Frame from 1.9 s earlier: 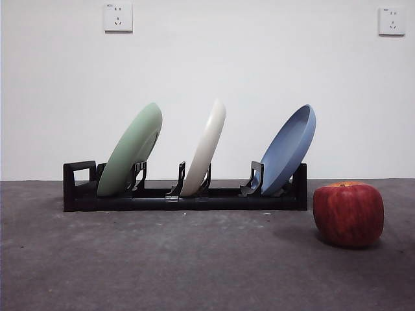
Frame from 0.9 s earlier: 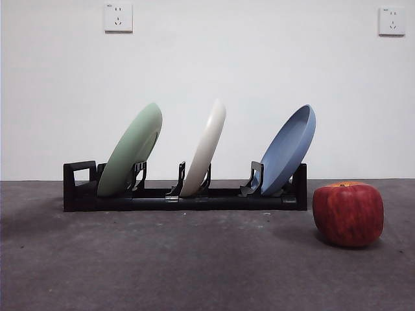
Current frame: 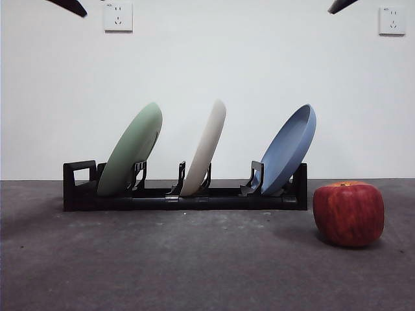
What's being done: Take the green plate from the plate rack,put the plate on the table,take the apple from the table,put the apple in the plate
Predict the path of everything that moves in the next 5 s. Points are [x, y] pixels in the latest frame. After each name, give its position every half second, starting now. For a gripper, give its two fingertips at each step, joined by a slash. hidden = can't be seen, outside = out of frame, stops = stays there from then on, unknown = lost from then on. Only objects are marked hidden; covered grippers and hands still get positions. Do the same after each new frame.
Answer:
green plate: [130, 150] [130, 150] [130, 150] [133, 148] [155, 54] hidden [124, 5] [165, 142] [172, 229] stops
left gripper: [85, 16]/[106, 0] [127, 72]/[164, 64] [137, 101]/[165, 97] [151, 110]/[163, 109] outside outside outside [217, 129]/[227, 136] [219, 235]/[231, 245] [218, 208]/[241, 221] outside
right gripper: [295, 0]/[330, 12] [305, 0]/[342, 13] [307, 0]/[344, 14] [308, 0]/[346, 15] [309, 0]/[347, 15] [312, 0]/[351, 16] [314, 0]/[354, 17] [316, 0]/[356, 17] [320, 0]/[361, 18] [320, 0]/[361, 18] [327, 2]/[373, 23]

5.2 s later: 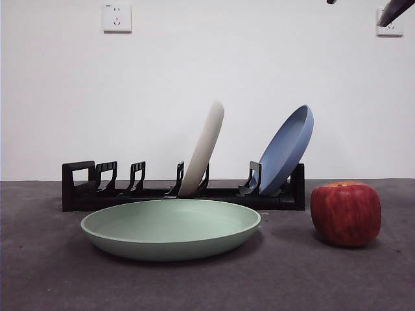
red apple: [348, 214] [348, 214] [348, 214] [348, 214] [312, 180] [228, 130] [183, 152] [184, 191] [184, 203] [181, 205] [179, 205]
right gripper: [331, 3]/[381, 25] [318, 89]/[374, 101] [316, 143]/[374, 150] [314, 181]/[374, 179] [282, 175]/[341, 176] [199, 117]/[255, 134] [154, 144]/[209, 154] [155, 187]/[210, 188] [156, 200]/[212, 197] [143, 187]/[209, 191] [146, 113]/[212, 127]

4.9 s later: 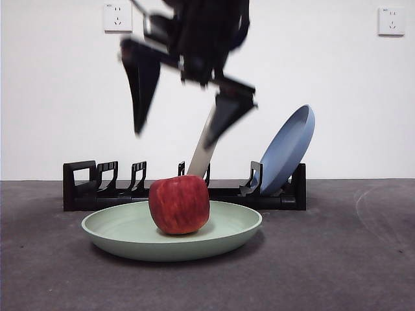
right gripper: [138, 134]/[205, 148] [176, 31]/[237, 47] outside outside outside outside outside outside outside outside outside

